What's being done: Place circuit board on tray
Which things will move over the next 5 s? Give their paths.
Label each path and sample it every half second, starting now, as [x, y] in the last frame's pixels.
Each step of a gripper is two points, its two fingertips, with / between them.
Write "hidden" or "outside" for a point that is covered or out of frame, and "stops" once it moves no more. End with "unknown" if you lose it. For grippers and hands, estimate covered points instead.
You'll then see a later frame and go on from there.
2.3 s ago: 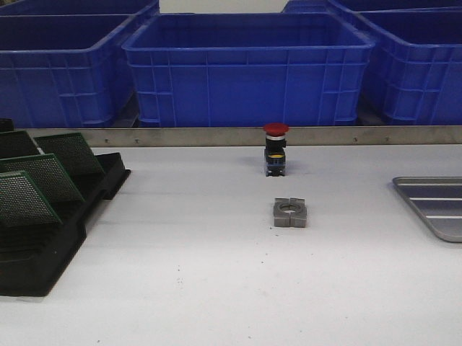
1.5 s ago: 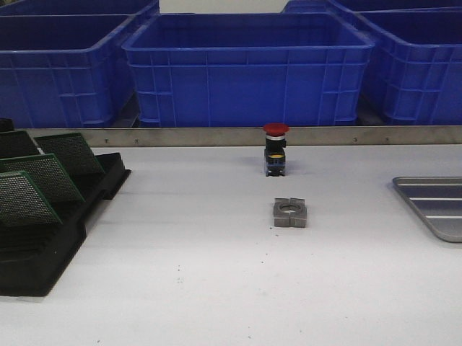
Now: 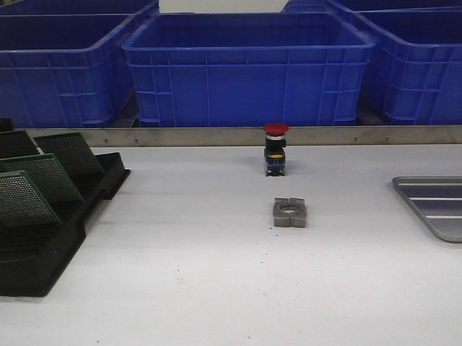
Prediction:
robot's left gripper: outside outside outside outside outside [145, 134]/[145, 135] [242, 180]/[242, 180] stops
robot's right gripper: outside outside outside outside outside outside outside outside outside [343, 152]/[346, 138] [282, 166]/[287, 160]

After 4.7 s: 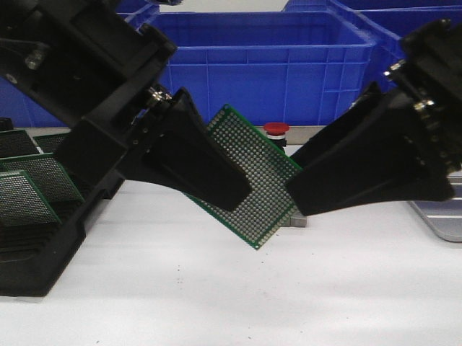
green perforated circuit board: [246, 177] [244, 180] [271, 192] [378, 189] hidden [460, 189] [459, 198] stops
green perforated circuit board: [20, 200] [20, 200] [20, 200] [20, 200] [20, 200] [20, 200] [20, 200] [20, 200] [20, 200] [20, 197] [55, 138]
robot's left gripper: [242, 180]/[242, 180] [241, 179]/[241, 180] [239, 162]/[253, 185] [240, 157]/[256, 179] [240, 157]/[257, 178] [235, 160]/[248, 185] [54, 54]/[36, 93] outside outside outside [17, 123]/[17, 123]
robot's right gripper: [304, 169]/[309, 154] [281, 170]/[282, 168] [301, 177]/[301, 177] [439, 173]/[439, 173] outside outside outside outside outside outside outside

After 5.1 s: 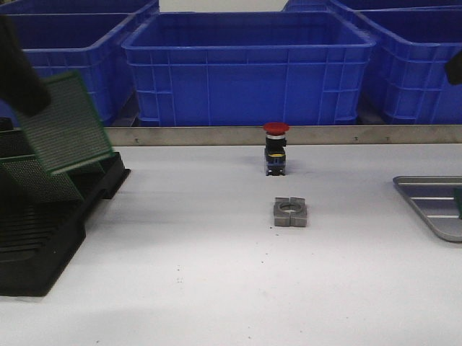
green perforated circuit board: [64, 124] [233, 51] [255, 53] [269, 62] [340, 97] hidden hidden hidden hidden hidden hidden
robot's left gripper: [42, 96]/[42, 96] [201, 9]/[201, 9] [232, 2]/[232, 2] outside outside outside outside outside outside outside outside
robot's right gripper: outside [387, 23]/[391, 34] [299, 43]/[301, 45] [297, 37]/[297, 38] [345, 98]/[346, 98] outside outside outside outside outside outside

